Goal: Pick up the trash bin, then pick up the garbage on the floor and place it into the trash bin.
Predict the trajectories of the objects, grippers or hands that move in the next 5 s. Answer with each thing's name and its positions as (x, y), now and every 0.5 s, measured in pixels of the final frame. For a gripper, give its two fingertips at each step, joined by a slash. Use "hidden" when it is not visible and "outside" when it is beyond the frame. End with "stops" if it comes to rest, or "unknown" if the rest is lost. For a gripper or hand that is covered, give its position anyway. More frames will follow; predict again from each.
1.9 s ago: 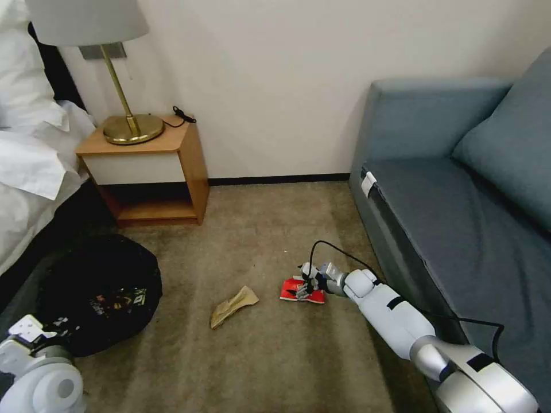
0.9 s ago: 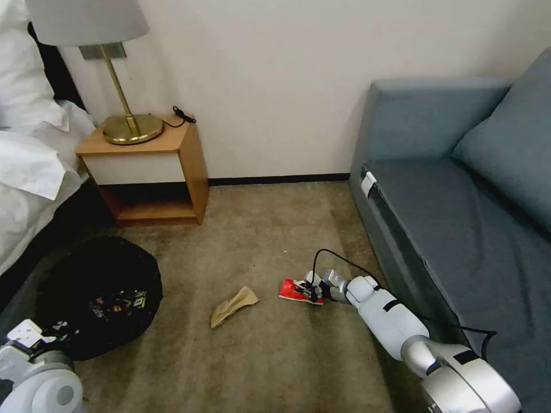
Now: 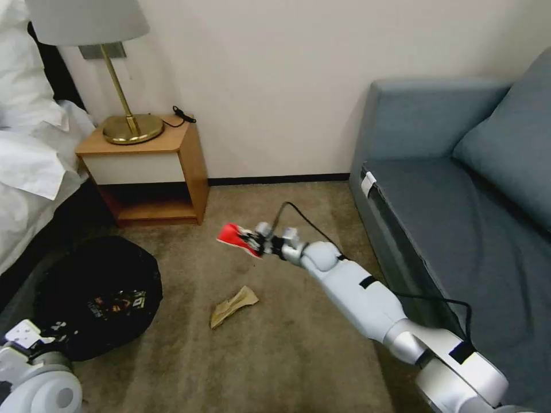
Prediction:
trash bin with black liner: (98, 299) (99, 294) (102, 290) (103, 288) (98, 290) (93, 293) stops
red snack wrapper: (240, 240) (161, 244) (128, 260) (127, 276) (125, 281) (124, 286) stops
crumpled brown paper bag: (233, 306) (233, 306) (233, 306) (233, 306) (233, 306) (233, 306) (233, 306) (233, 306) (233, 306) (232, 315) (230, 324)
robot's left gripper: (57, 322)/(57, 321) (57, 315)/(57, 315) (61, 314)/(61, 314) (68, 309)/(68, 309) (70, 314)/(70, 314) (53, 316)/(53, 316) stops
robot's right gripper: (240, 235)/(240, 235) (156, 228)/(156, 228) (105, 259)/(105, 259) (145, 266)/(144, 267) (149, 256)/(134, 272) (132, 239)/(97, 269) (210, 232)/(184, 252) (208, 242)/(183, 263) (205, 252)/(180, 274) (206, 256)/(182, 279) (206, 262)/(183, 287)

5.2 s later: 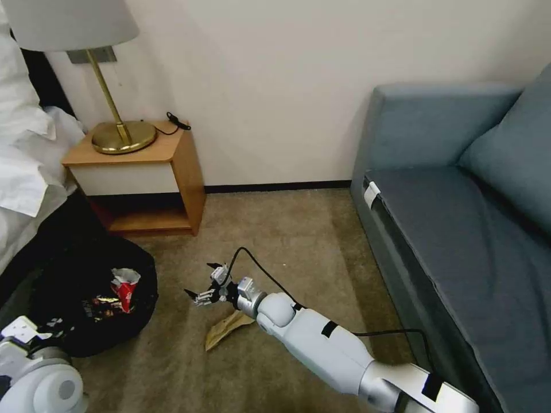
trash bin with black liner: (94, 296) (94, 297) (94, 299) (95, 301) (96, 302) (97, 302) (98, 303) (100, 302) (102, 300) (104, 300) (110, 306)
red snack wrapper: (125, 290) (126, 291) (125, 293) (125, 295) (126, 297) (127, 297) (128, 298) (130, 297) (131, 294) (133, 295) (138, 302)
crumpled brown paper bag: (229, 327) (228, 335) (228, 335) (228, 335) (227, 334) (226, 333) (220, 308) (186, 253) (122, 250) (99, 284) (124, 292)
robot's left gripper: (51, 319)/(51, 319) (53, 320)/(53, 320) (51, 322)/(51, 322) (52, 325)/(52, 325) (53, 326)/(53, 326) (55, 325)/(56, 325) (54, 327)/(55, 327) (58, 328)/(58, 328) (59, 322)/(59, 322) (62, 325)/(62, 325) (73, 332)/(73, 332)
robot's right gripper: (208, 265)/(186, 290) (217, 280)/(198, 306) (224, 298)/(216, 330) (229, 308)/(223, 340) (234, 312)/(229, 336) (235, 322)/(234, 329) (230, 313)/(230, 314) (209, 242)/(209, 242) (123, 261)/(123, 261) (120, 289)/(120, 289) (142, 279)/(133, 290)

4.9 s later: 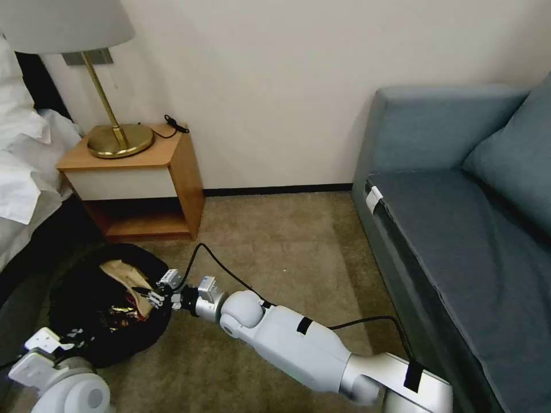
trash bin with black liner: (110, 305) (109, 310) (119, 319) (128, 328) (130, 319) stops
red snack wrapper: (138, 301) (137, 305) (145, 309) (154, 313) (153, 306) stops
crumpled brown paper bag: (127, 283) (108, 325) (123, 333) (138, 342) hidden hidden hidden hidden hidden hidden hidden
robot's left gripper: (71, 330)/(71, 330) (72, 338)/(72, 338) (91, 349)/(92, 348) (110, 366)/(110, 366) (69, 351)/(88, 326) (13, 302)/(71, 274) (55, 259)/(108, 248) stops
robot's right gripper: (140, 282)/(135, 289) (142, 255)/(119, 279) (192, 194)/(162, 211) (191, 198)/(162, 216) (193, 205)/(164, 222) (222, 190)/(191, 200) (281, 212)/(251, 214) (291, 213)/(260, 212) stops

